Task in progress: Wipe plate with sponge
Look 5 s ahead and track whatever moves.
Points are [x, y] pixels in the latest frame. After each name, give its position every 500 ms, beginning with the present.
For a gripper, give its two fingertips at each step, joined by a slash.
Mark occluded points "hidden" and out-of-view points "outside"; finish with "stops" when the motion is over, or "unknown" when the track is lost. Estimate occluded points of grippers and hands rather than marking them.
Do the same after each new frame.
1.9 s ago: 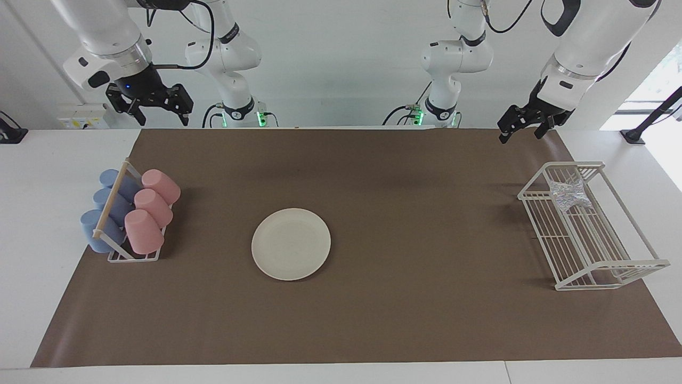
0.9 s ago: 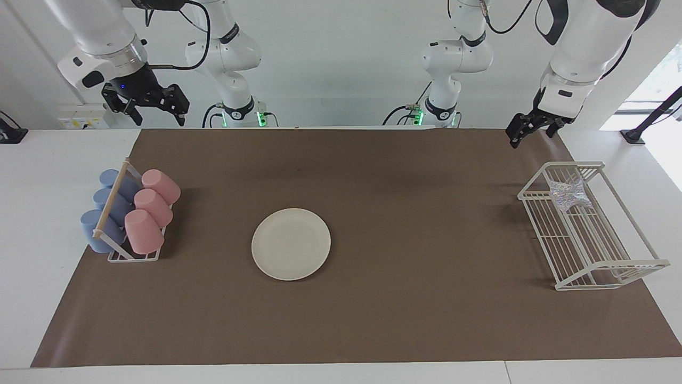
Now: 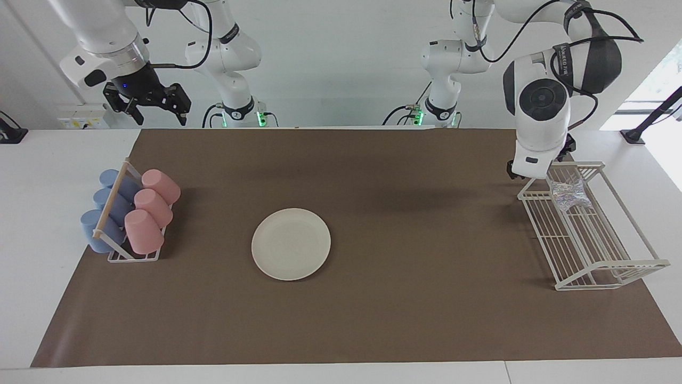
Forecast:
silver mesh sponge: [569, 195] [569, 195] [569, 195] [569, 195] [570, 196] [570, 196] [557, 189] [516, 171] [458, 155] [428, 150] [383, 140]
robot's left gripper: [518, 174]/[553, 158] [511, 174]/[545, 159] [532, 189]/[566, 173] [543, 204]/[576, 188] [558, 203]/[580, 192] [569, 199]/[571, 198] [571, 189]/[573, 189] [508, 171]/[510, 170] [468, 156]/[469, 156] [432, 148]/[433, 149] [393, 137]/[393, 138]
robot's right gripper: [144, 122]/[184, 123] [150, 122]/[190, 122] [149, 122]/[189, 122] [151, 122]/[190, 125] [173, 117]/[205, 127] [184, 112]/[209, 128] [210, 106]/[226, 126] [239, 104]/[251, 127] [270, 105]/[279, 132] [310, 97]/[314, 124] [358, 98]/[359, 122]

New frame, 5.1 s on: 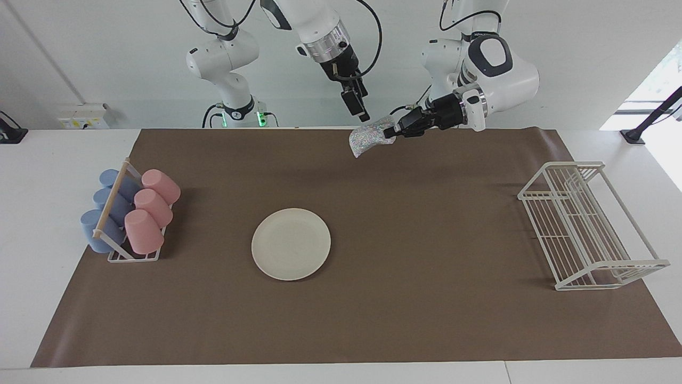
silver mesh sponge: [372, 137] [370, 131] [372, 129] [375, 128] [375, 127] [373, 128] [347, 153] [308, 200] [304, 221] [282, 233] [293, 229]
robot's left gripper: [387, 135]/[387, 135] [384, 129]/[384, 130] [385, 128]/[385, 129] [385, 126]/[385, 127] [384, 125]/[384, 125] [385, 119]/[386, 129] [389, 119]/[392, 134] [411, 135]/[419, 147] [440, 153]/[454, 158] [474, 160]/[495, 160] [488, 154]/[513, 153]
robot's right gripper: [364, 97]/[366, 120] [361, 107]/[365, 127] [361, 113]/[364, 131] [366, 121]/[368, 129] [367, 125]/[367, 125] [366, 125]/[367, 125] [329, 147]/[329, 147] [301, 207]/[302, 207] [294, 228]/[294, 228] [270, 238]/[270, 239] [286, 234]/[286, 234]

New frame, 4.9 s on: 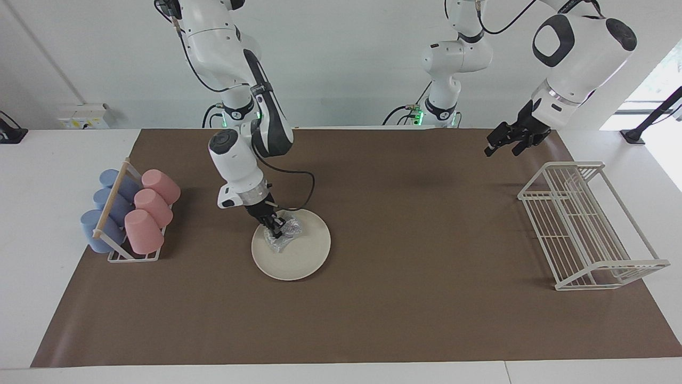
silver mesh sponge: [282, 233] [289, 230] [277, 234] [305, 226] [314, 213] [346, 154] [366, 130] stops
robot's left gripper: [488, 154]/[513, 153] [487, 154]/[512, 153] [480, 154]/[503, 153] [478, 154]/[499, 153] [476, 154]/[498, 153] [461, 147]/[474, 151] [432, 135]/[437, 144] [405, 120]/[410, 133] [388, 117]/[395, 130] [381, 124]/[383, 127] [382, 125]/[382, 126]
robot's right gripper: [277, 236]/[277, 237] [296, 230]/[297, 230] [271, 239]/[271, 239] [300, 230]/[300, 230] [306, 219]/[306, 219] [337, 158]/[337, 158] [359, 127]/[359, 127] [364, 127]/[364, 127] stops

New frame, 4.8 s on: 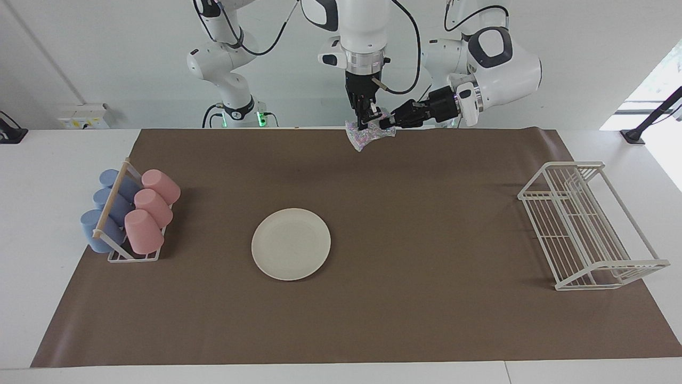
silver mesh sponge: [370, 130] [373, 133] [395, 149] [428, 159] [473, 163] [508, 165] [554, 172] [569, 185] [570, 193] stops
robot's left gripper: [381, 125]/[382, 126] [383, 126]/[384, 127] [402, 142]/[402, 142] [434, 155]/[435, 155] [478, 157]/[479, 157] [521, 155]/[522, 155] [554, 153]/[556, 152] [571, 178]/[573, 177] [567, 186]/[568, 185] [559, 195]/[564, 191] [547, 204]/[575, 183]
robot's right gripper: [363, 128]/[364, 128] [350, 119]/[366, 134] [317, 120]/[343, 138] [255, 125]/[289, 137] [194, 136]/[233, 141] [175, 141]/[215, 143] [163, 139]/[204, 140] [164, 134]/[204, 134] [154, 136]/[194, 136] [154, 135]/[195, 135] [156, 131]/[196, 130]

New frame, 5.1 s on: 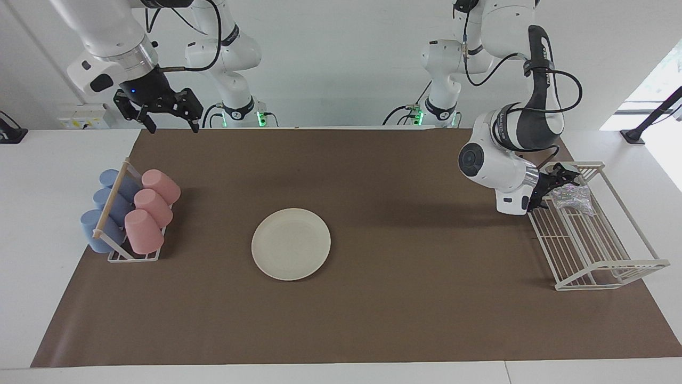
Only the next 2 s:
robot's left gripper: [547, 205]/[575, 183] [558, 188]/[592, 166] [537, 143]/[568, 129] [511, 136]/[541, 129] [515, 143]/[546, 137]

